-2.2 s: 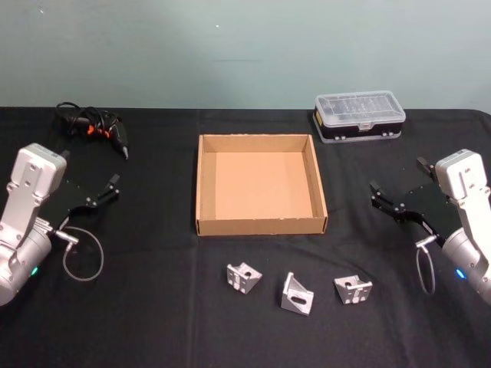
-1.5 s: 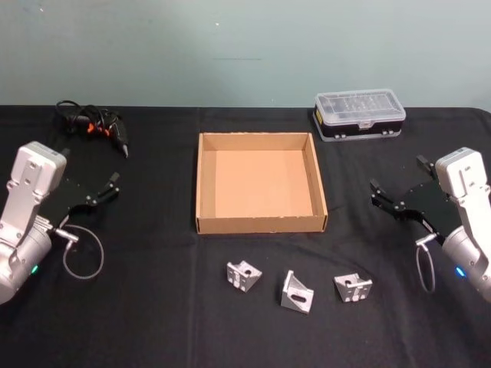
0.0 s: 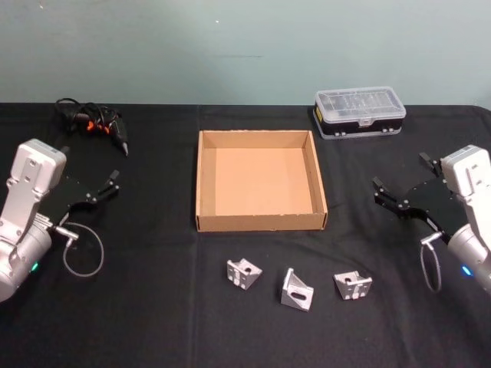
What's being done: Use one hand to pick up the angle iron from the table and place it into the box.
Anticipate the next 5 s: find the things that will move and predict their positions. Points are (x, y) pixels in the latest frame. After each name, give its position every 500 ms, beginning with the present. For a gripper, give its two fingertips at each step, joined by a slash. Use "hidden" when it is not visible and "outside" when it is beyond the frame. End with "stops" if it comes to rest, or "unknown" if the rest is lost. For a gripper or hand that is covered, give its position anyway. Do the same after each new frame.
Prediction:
silver metal angle bracket: (353, 287) (353, 287) (353, 287) (353, 287) (353, 287) (353, 287) (353, 287) (353, 287) (353, 287) (355, 287) (336, 235)
robot's right gripper: (378, 183)/(422, 159) (385, 178)/(426, 146) (382, 220)/(403, 171) (379, 275)/(382, 220) (376, 308)/(373, 255) (364, 309)/(362, 258) (358, 309)/(357, 259) (355, 306)/(354, 262) (354, 298)/(354, 275) (356, 289)/(356, 284) (344, 243)/(344, 238)

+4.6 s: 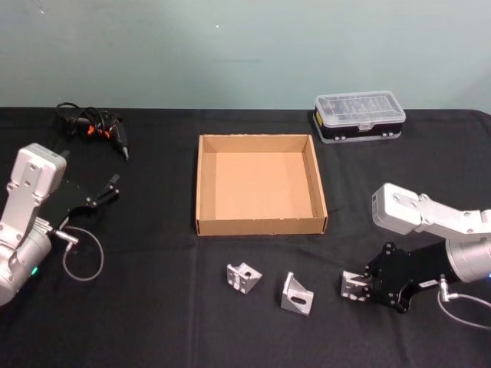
silver metal angle bracket: (355, 287) (332, 222) (307, 177) (289, 172) (284, 183) (284, 193) (286, 198) stops
robot's right gripper: (356, 288)/(355, 282) (337, 227)/(338, 222) (303, 177)/(305, 172) (285, 173)/(287, 169) (279, 188)/(281, 184) (281, 192)/(283, 189) (281, 192)/(289, 180) (287, 182)/(308, 153) (300, 162)/(332, 128) (320, 175)/(352, 136) (309, 260)/(328, 215)

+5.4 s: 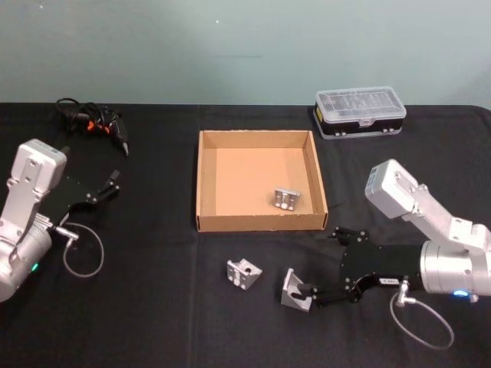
silver metal angle bracket: (296, 293) (296, 293) (296, 293) (296, 293) (296, 290) (296, 286) (292, 249) (269, 204) (247, 181) (241, 180) (233, 183)
robot's right gripper: (304, 290)/(319, 243) (293, 298)/(309, 252) (283, 304)/(299, 259) (275, 305)/(290, 260) (274, 303)/(288, 264) (279, 294)/(286, 273) (277, 269)/(285, 249) (247, 194)/(259, 175) (229, 181)/(241, 165) (227, 181)/(239, 166) (216, 189)/(227, 174)

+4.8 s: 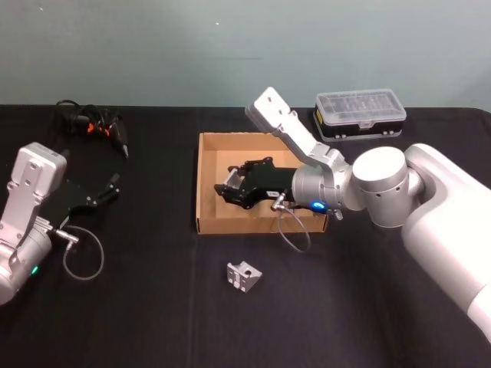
silver metal angle bracket: (235, 183) (232, 188) (233, 197) stops
robot's right gripper: (219, 187)/(231, 172) (216, 191)/(227, 176) (216, 193)/(235, 169) (223, 181)/(251, 149) (244, 180)/(275, 146) (245, 217)/(274, 178) (233, 275)/(257, 234) (229, 288)/(253, 249) (227, 291)/(251, 251) (225, 290)/(245, 255) (229, 282)/(239, 265)

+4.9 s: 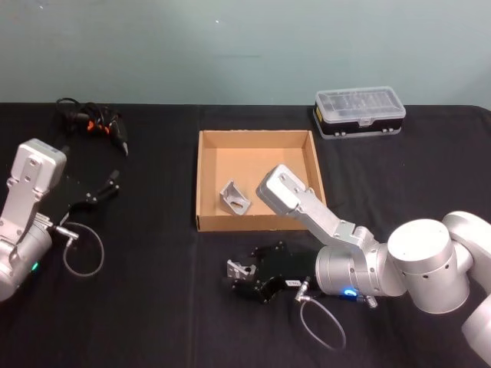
silver metal angle bracket: (243, 275) (241, 278) (244, 251) (262, 197) (279, 143) (277, 151) (275, 159) (272, 167) (272, 170) stops
robot's right gripper: (229, 283)/(240, 263) (235, 277)/(237, 273) (239, 246)/(241, 242) (264, 165)/(267, 161) (273, 145)/(276, 142) (269, 148)/(273, 145) (265, 156)/(268, 154) (265, 165)/(268, 163) (261, 163)/(274, 154) (267, 140)/(298, 117) (303, 139)/(344, 108)

